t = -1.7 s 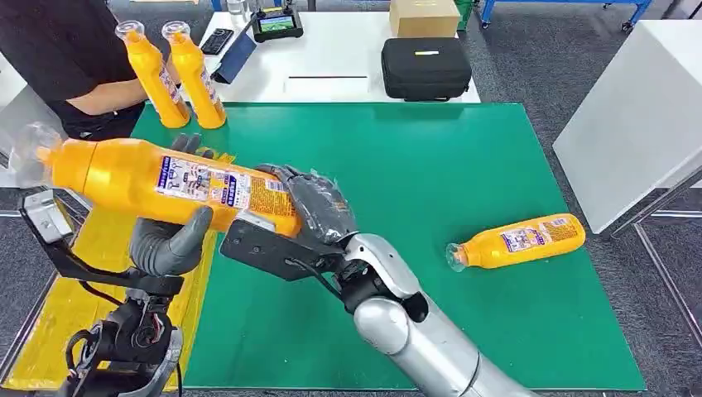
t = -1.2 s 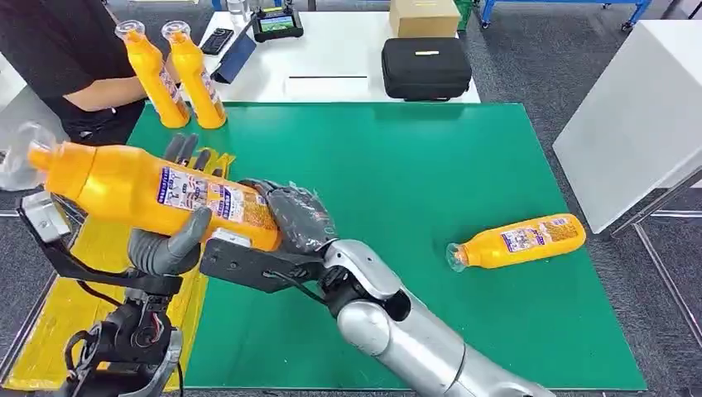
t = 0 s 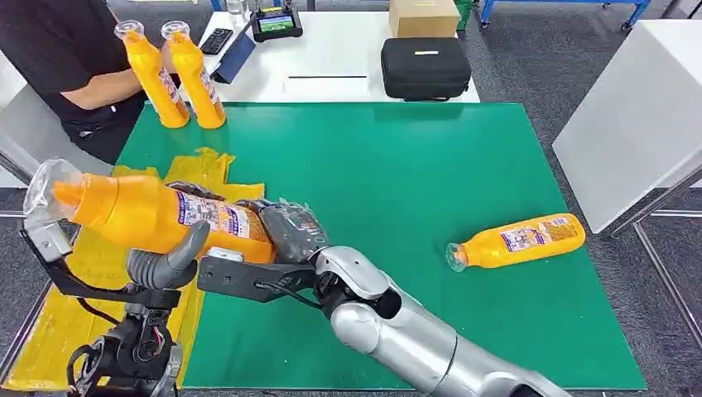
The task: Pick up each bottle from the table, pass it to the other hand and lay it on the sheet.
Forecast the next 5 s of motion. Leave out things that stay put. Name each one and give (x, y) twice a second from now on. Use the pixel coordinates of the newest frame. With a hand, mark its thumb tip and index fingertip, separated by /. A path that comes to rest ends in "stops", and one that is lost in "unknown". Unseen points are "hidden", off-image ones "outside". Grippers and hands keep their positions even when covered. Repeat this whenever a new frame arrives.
orange detergent bottle: (156, 218) (101, 223) (72, 227) (91, 234) (128, 248) (163, 258) (192, 251) (217, 227) (216, 225) (190, 193) (161, 158)
left robot hand: (204, 225)/(217, 197) (155, 220)/(135, 186) (128, 215)/(82, 183) (138, 226)/(96, 197) (154, 260)/(144, 219) (169, 286)/(185, 235) (179, 282)/(192, 233) (181, 290)/(187, 231) (110, 282)/(129, 207) (73, 249)/(112, 198) (108, 240)/(113, 192)
right robot hand: (226, 254)/(238, 203) (305, 233)/(318, 178) (373, 207)/(387, 152) (425, 193)/(440, 137) (479, 203)/(492, 139) (522, 217)/(533, 146) (523, 243)/(534, 170) (518, 250)/(530, 176) (504, 263)/(537, 179) (602, 270)/(625, 195) (640, 269)/(658, 204)
human hand on the left: (166, 47)/(180, 63) (165, 45)/(181, 61) (166, 47)/(181, 63) (160, 54)/(175, 68) (140, 56)/(159, 69) (118, 59)/(141, 68) (91, 61)/(116, 63) (130, 133)/(141, 143) (167, 173)/(168, 187) (144, 157)/(147, 165) (134, 151)/(132, 168)

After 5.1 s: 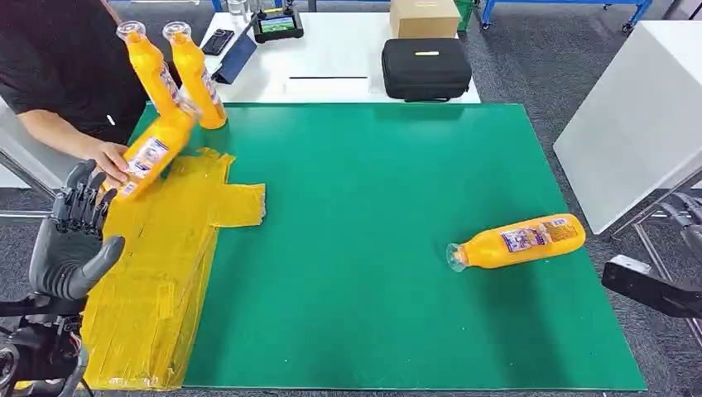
orange detergent bottle: (155, 151) (167, 111) (175, 106) stops
orange detergent bottle: (519, 242) (519, 242) (519, 242) (519, 242) (519, 242) (519, 242) (519, 242) (520, 242) (519, 241) (510, 241) (500, 240)
left robot hand: (118, 240)/(114, 191) (121, 235)/(102, 188) (114, 225)/(94, 178) (102, 224)/(81, 179) (89, 231)/(66, 187) (83, 232)/(61, 189) (86, 229)/(62, 185) (98, 213)/(70, 170) (113, 193)/(84, 152) (116, 189)/(88, 150) (119, 185)/(91, 148)
right robot hand: (643, 269)/(660, 205) (587, 240)/(589, 189) (536, 231)/(533, 183) (503, 237)/(496, 195) (488, 244)/(474, 201) (493, 258)/(470, 209) (504, 267)/(473, 213) (501, 272)/(475, 220) (487, 276)/(470, 227) (473, 270)/(458, 224) (458, 264)/(447, 222)
human hand on the left: (134, 151)/(131, 170) (171, 138)/(191, 155) (138, 134)/(146, 146) (114, 167)/(111, 184) (123, 160)/(122, 175) (125, 157)/(125, 172) (133, 145)/(138, 159) (143, 134)/(152, 147) (145, 128)/(155, 140) (149, 100)/(161, 107) (152, 71)/(168, 74)

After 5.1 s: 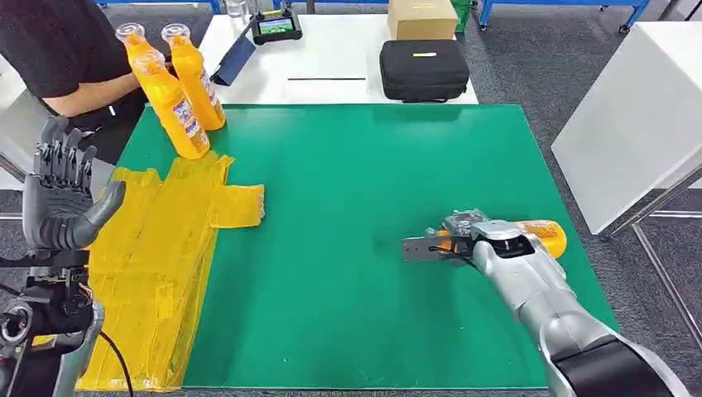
orange detergent bottle: (498, 240) (457, 238) (435, 238) (430, 239) (425, 240) stops
black phone: hidden (167, 44) hidden hidden (204, 36) stops
left robot hand: (120, 184)/(92, 148) (132, 174)/(105, 134) (150, 161)/(127, 122) (159, 160)/(135, 119) (167, 159)/(142, 115) (129, 173)/(101, 128) (113, 180)/(89, 130) (111, 191)/(88, 140) (111, 191)/(87, 143) (113, 191)/(88, 143) (119, 188)/(95, 138)
right robot hand: (455, 263)/(444, 222) (417, 263)/(404, 223) (393, 259)/(383, 217) (392, 257)/(379, 210) (391, 255)/(374, 202) (388, 204)/(381, 149) (423, 232)/(414, 174) (441, 280)/(433, 226) (447, 274)/(448, 222) (452, 270)/(461, 219) (456, 269)/(467, 221)
human hand on the left: (152, 66)/(169, 67) (159, 48)/(173, 54) (165, 52)/(183, 56) (178, 46)/(196, 51) (192, 40)/(209, 45) stops

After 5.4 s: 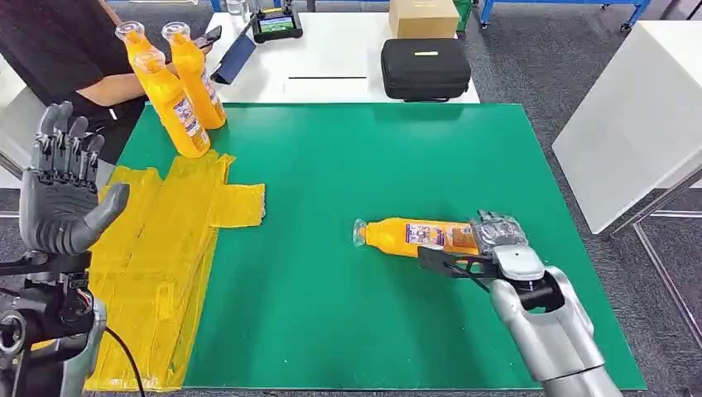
orange detergent bottle: (424, 239) (424, 239) (422, 243) (420, 248) (401, 234) (403, 176) (376, 130) (314, 115) (270, 117) (204, 139) (127, 168)
left robot hand: (123, 186)/(100, 136) (123, 182)/(99, 135) (127, 178)/(103, 130) (137, 175)/(114, 130) (145, 183)/(126, 138) (166, 196)/(156, 150) (203, 206)/(204, 158) (225, 211)/(231, 158) (229, 211)/(233, 156) (219, 207)/(215, 149) (187, 213)/(196, 141)
right robot hand: (461, 269)/(471, 220) (446, 263)/(445, 213) (449, 271)/(435, 222) (449, 276)/(436, 229) (422, 266)/(421, 218) (405, 220)/(429, 170) (378, 182)/(407, 125) (336, 175)/(354, 106) (305, 179)/(318, 106) (250, 186)/(265, 124) (197, 206)/(205, 149)

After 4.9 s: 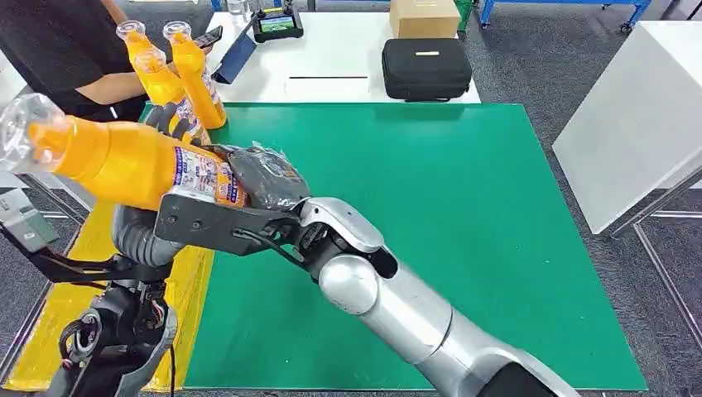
orange detergent bottle: (129, 165) (115, 180) (116, 202) (121, 208) (93, 223) (75, 243) (112, 261) (140, 278) (172, 288) (200, 274) (206, 270)
left robot hand: (189, 213)/(197, 140) (179, 216)/(188, 146) (170, 228)/(195, 179) (171, 235)/(193, 185) (154, 229)/(145, 182) (136, 228)/(82, 193) (134, 276)/(133, 226) (148, 302)/(167, 251) (176, 310)/(195, 263) (198, 303)/(221, 252) (203, 285)/(223, 232)
right robot hand: (197, 204)/(208, 147) (195, 213)/(193, 160) (197, 225)/(184, 181) (200, 229)/(192, 186) (307, 225)/(311, 172) (401, 213)/(410, 156) (451, 241)/(445, 166) (473, 256)/(461, 173) (475, 266)/(463, 183) (475, 272)/(465, 190) (477, 271)/(467, 191)
human hand on the left: (195, 42)/(212, 48) (195, 42)/(212, 48) (195, 42)/(211, 48) (203, 38)/(211, 46) (197, 41)/(213, 47) (197, 41)/(213, 47) (197, 41)/(213, 47) (199, 39)/(213, 45) (200, 38)/(213, 39) stops

